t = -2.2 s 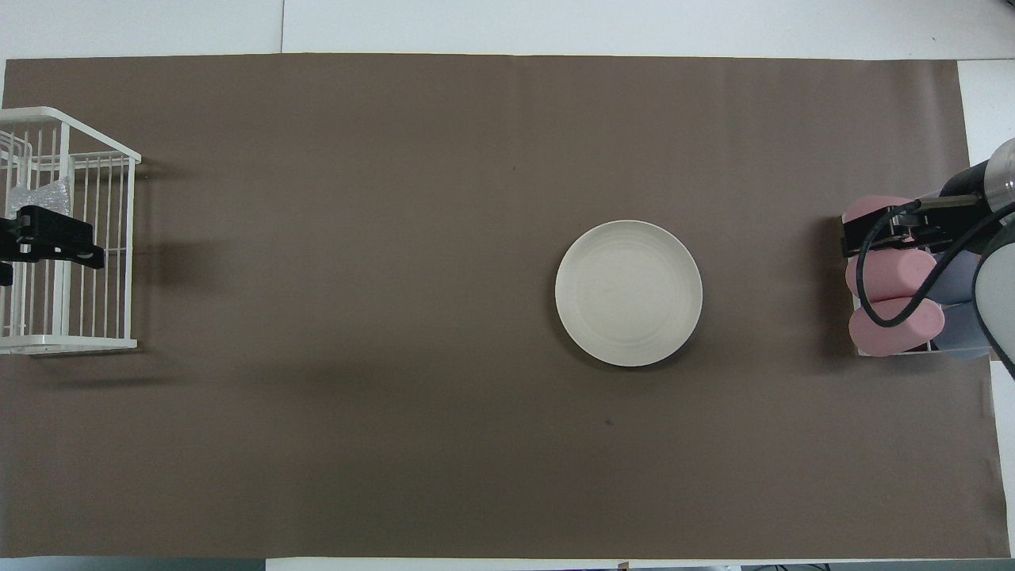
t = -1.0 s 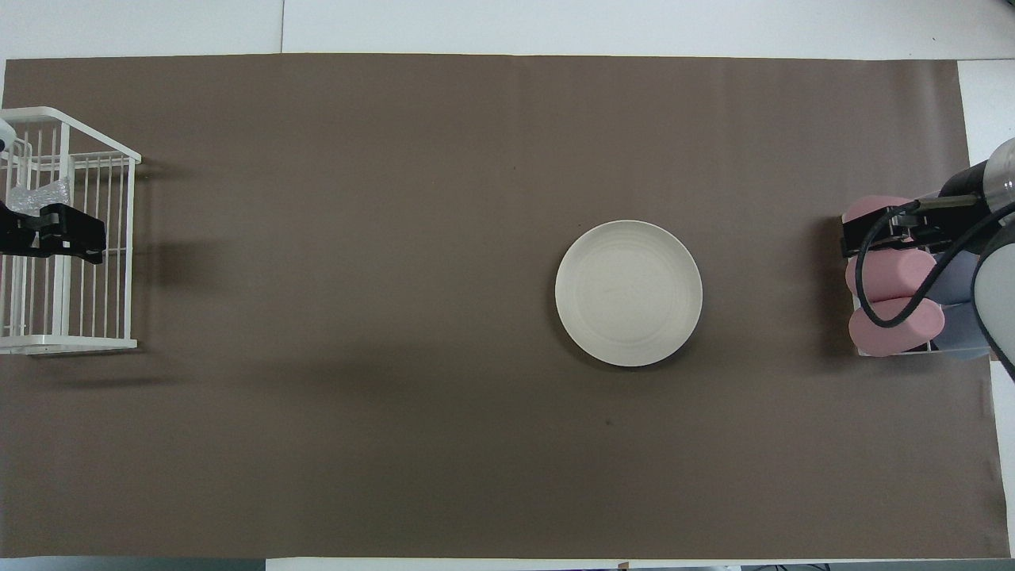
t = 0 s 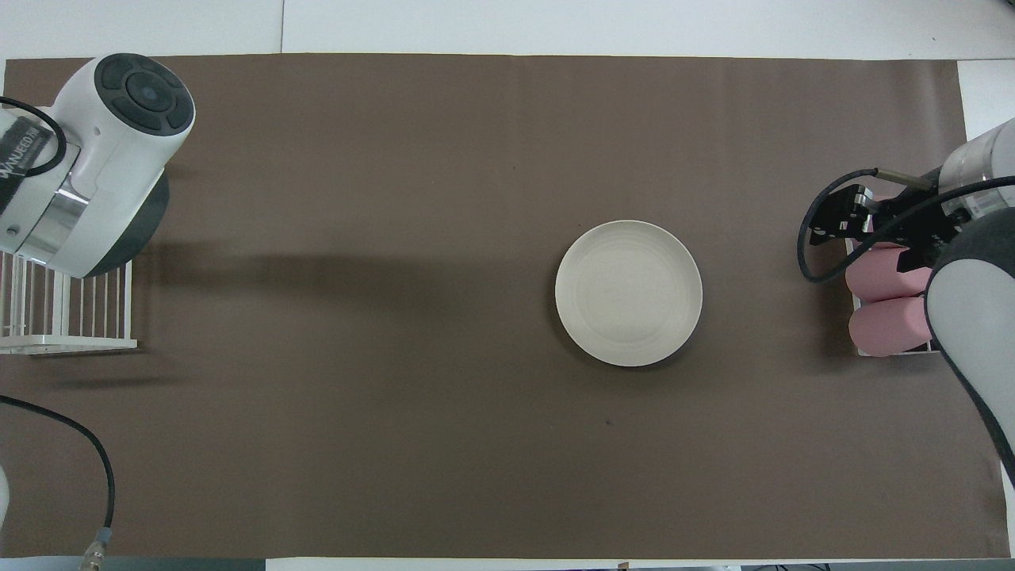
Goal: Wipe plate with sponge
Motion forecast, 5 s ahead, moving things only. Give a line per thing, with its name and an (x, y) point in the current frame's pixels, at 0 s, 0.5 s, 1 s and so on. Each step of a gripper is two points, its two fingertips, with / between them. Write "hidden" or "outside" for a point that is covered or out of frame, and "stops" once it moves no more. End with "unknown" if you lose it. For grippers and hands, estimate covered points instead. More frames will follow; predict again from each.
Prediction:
silver mesh sponge: hidden hidden hidden hidden hidden hidden (131, 226) (195, 222) (263, 248) (328, 289) (390, 324)
robot's left gripper: (89, 199)/outside (97, 196)/(13, 185) (84, 206)/outside (62, 207)/(15, 202) (43, 202)/(39, 202) (43, 198)/(39, 198) (125, 206)/(121, 207) (157, 196)/(155, 199) (241, 227)/(240, 230) (300, 277)/(300, 279) (369, 307)/(369, 309)
robot's right gripper: (897, 260)/(815, 236) (854, 284)/(783, 236) (788, 307)/(731, 244) (698, 283)/(654, 211) (613, 292)/(574, 222) (591, 321)/(555, 251) (591, 323)/(554, 253) (578, 314)/(548, 240) (533, 317)/(517, 239) (498, 327)/(489, 248) (453, 344)/(452, 266)

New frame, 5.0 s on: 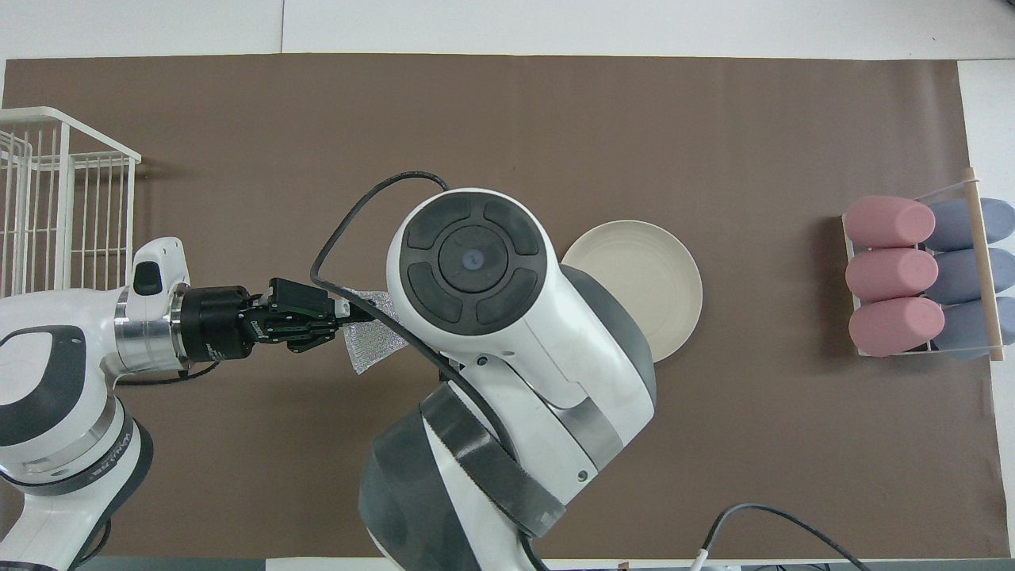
silver mesh sponge: (395, 327) (404, 330) (406, 331) (407, 332) (481, 311) (570, 312) (605, 324) (636, 312) (620, 319) (625, 318) (634, 314)
robot's left gripper: (370, 309)/(370, 310) (381, 311)/(381, 313) (383, 314)/(383, 315) (382, 316)/(383, 318) (378, 309)/(383, 329) (362, 301)/(371, 335) (343, 314)/(337, 343) (333, 325)/(311, 346) (334, 316)/(307, 339) (332, 309)/(305, 333) (331, 307)/(305, 332)
robot's right gripper: (451, 347)/(450, 268) (433, 347)/(431, 271) (433, 353)/(427, 291) (427, 326)/(425, 314) (472, 322)/(470, 311) (611, 276)/(607, 267) (604, 313)/(601, 306) (655, 290)/(650, 284) (637, 297)/(633, 290) (625, 301)/(621, 294) (648, 293)/(644, 286)

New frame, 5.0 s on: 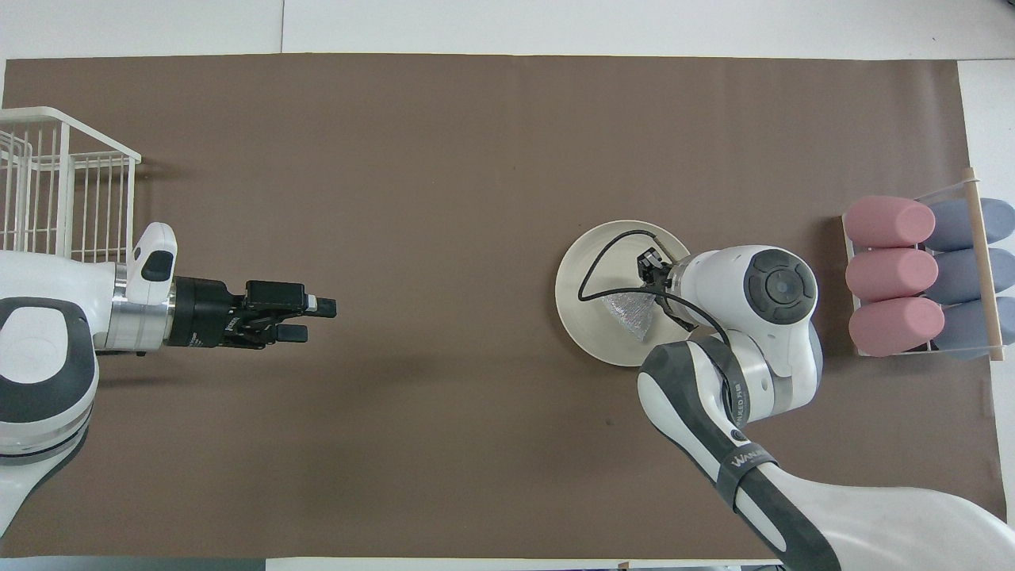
silver mesh sponge: (638, 312) (592, 331) (581, 325) (547, 297) (492, 313) (460, 348) (460, 352) (460, 352) (460, 352) (458, 348) (440, 335)
robot's left gripper: (331, 307)/(305, 332) (330, 307)/(304, 331) (330, 306)/(304, 331) (329, 303)/(303, 329) (327, 279)/(310, 311) (353, 273)/(347, 306) (398, 312)/(389, 335) (425, 329)/(413, 349) (432, 342)/(430, 344) (431, 343)/(430, 344) (410, 326)/(410, 327)
robot's right gripper: (650, 292)/(645, 286) (597, 315)/(593, 308) (594, 309)/(591, 302) (565, 286)/(563, 278) (501, 310)/(499, 300) (484, 345)/(483, 333) (483, 349)/(482, 337) (483, 348)/(482, 337) (484, 347)/(483, 336) (496, 357)/(487, 314) (648, 345)/(589, 286)

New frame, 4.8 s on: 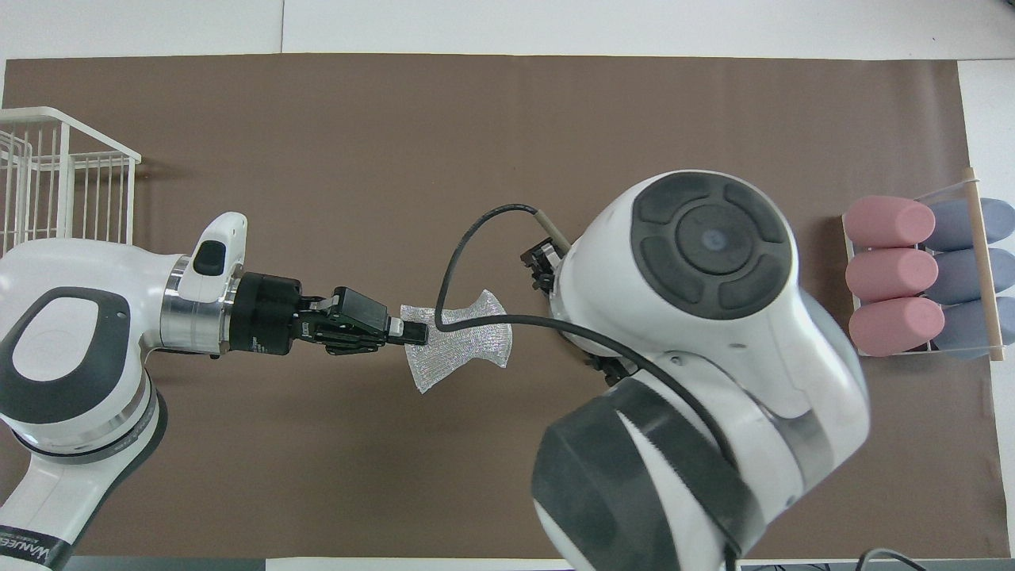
silver mesh sponge: (455, 339) (410, 327) (364, 317) (276, 317) hidden (56, 274) (22, 219) hidden (38, 241) stops
robot's left gripper: (422, 333)/(422, 334) (390, 319)/(389, 320) (350, 313)/(348, 313) (269, 301)/(267, 302) (187, 293)/(184, 293) (81, 267)/(78, 267) (53, 232)/(50, 231) (46, 231)/(43, 230) (48, 232)/(45, 231) (59, 230)/(40, 228) (93, 229)/(15, 221)
robot's right gripper: (586, 353)/(540, 285) (776, 304)/(701, 267) (869, 286)/(790, 277) (893, 287)/(814, 284) (915, 294)/(832, 291) (939, 294)/(856, 289) (941, 286)/(858, 281) (942, 284)/(860, 283) (953, 284)/(871, 282) stops

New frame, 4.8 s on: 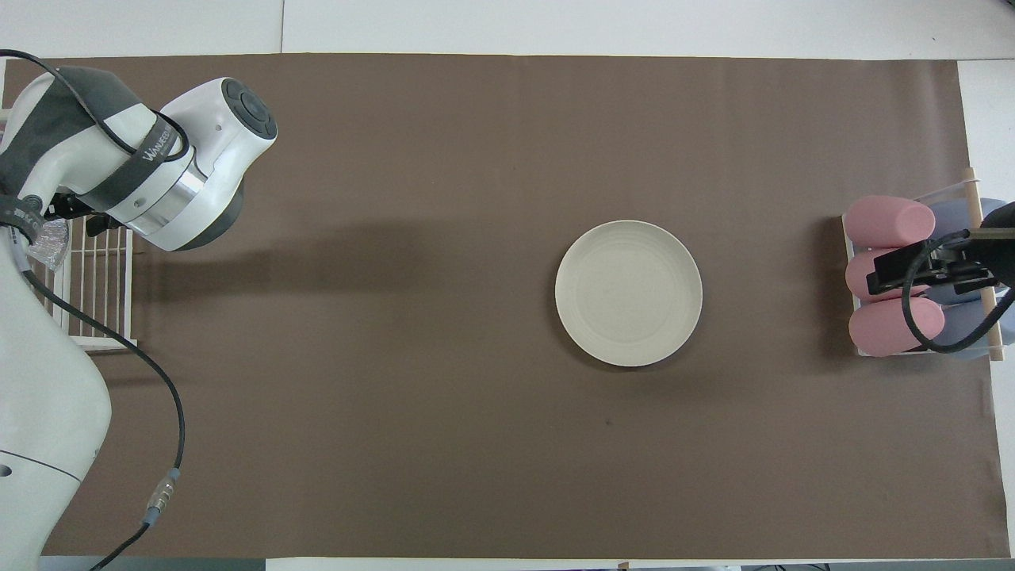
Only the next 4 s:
robot's left gripper: (78, 230)/(24, 225) (94, 228)/(15, 221) (109, 220)/(22, 224) (86, 205)/outside (77, 242)/outside (118, 261)/(36, 280) (103, 264)/(12, 279) (108, 257)/(21, 274) (106, 257)/(20, 274)
robot's right gripper: (954, 283)/(872, 284) (954, 283)/(872, 284) (953, 283)/(872, 284) (953, 283)/(872, 284) (955, 283)/(873, 283) (962, 274)/(879, 275) (998, 257)/(906, 262) (985, 263)/(894, 270) (984, 264)/(893, 271)

